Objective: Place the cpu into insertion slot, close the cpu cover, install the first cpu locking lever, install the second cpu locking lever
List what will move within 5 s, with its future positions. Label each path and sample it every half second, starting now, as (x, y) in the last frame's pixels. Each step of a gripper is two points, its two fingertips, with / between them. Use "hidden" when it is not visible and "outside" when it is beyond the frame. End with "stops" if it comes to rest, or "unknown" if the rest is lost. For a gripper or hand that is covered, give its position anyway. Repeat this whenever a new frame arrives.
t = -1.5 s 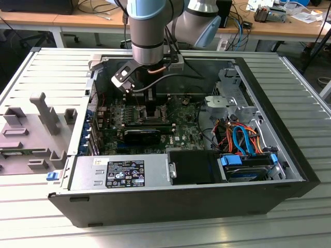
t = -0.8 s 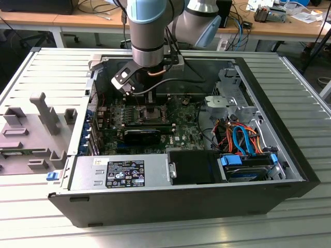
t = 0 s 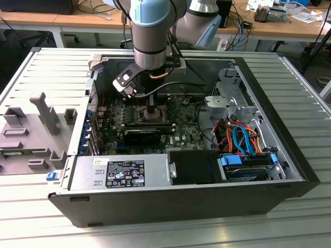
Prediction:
gripper: (151, 112)/(151, 112) (152, 113)/(152, 112) (153, 113)/(153, 113) (153, 114)/(153, 114) (153, 114)/(153, 114) (153, 111)/(153, 111) (153, 107)/(153, 107) stops

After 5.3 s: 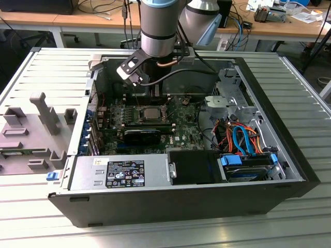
gripper: (154, 105)/(154, 104) (154, 105)/(154, 104) (155, 105)/(155, 104) (156, 105)/(156, 104) (158, 104)/(158, 104) (160, 104)/(160, 104) (162, 104)/(162, 104) (164, 104)/(164, 104) (167, 104)/(167, 104) (169, 104)/(169, 104) (171, 104)/(171, 104)

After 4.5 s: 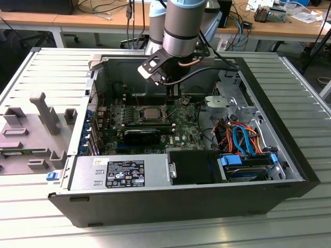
gripper: (169, 104)/(169, 104) (171, 104)/(171, 104) (173, 104)/(173, 104) (175, 104)/(175, 104) (178, 104)/(178, 104) (180, 104)/(180, 104) (183, 104)/(183, 104) (184, 104)/(184, 104) stops

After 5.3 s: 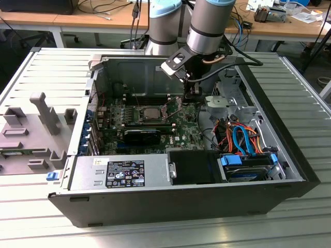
metal CPU cover frame: (172, 108) (172, 108) (172, 108) (171, 107) (170, 107) (168, 106) (166, 105) (165, 105) (161, 107) (154, 112) (153, 113)
gripper: (186, 102)/(186, 102) (188, 102)/(187, 102) (187, 103)/(187, 103) (183, 103)/(182, 102) (179, 102)/(179, 102) (176, 102)/(176, 101) (174, 101)/(173, 101) (171, 100)/(171, 100) (169, 100)/(169, 99) (166, 100)/(166, 100) (164, 100)/(164, 100)

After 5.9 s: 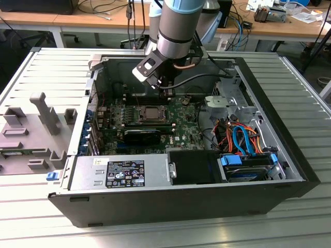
gripper: (161, 101)/(161, 100) (159, 101)/(159, 101) (157, 101)/(157, 101) (155, 101)/(155, 101) (153, 101)/(152, 101) (150, 102)/(150, 101) (148, 102)/(148, 102) (147, 102)/(147, 102) (145, 102)/(145, 102) (144, 102)/(144, 102) (142, 102)/(142, 102)

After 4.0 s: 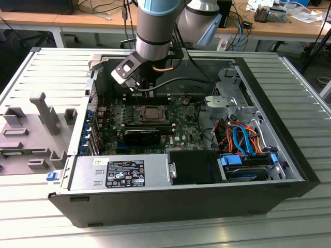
gripper: (145, 102)/(145, 102) (144, 102)/(144, 102) (142, 102)/(142, 102) (141, 102)/(141, 102) (140, 103)/(140, 103) (139, 103)/(139, 103) (138, 103)/(138, 103) (137, 103)/(137, 103) stops

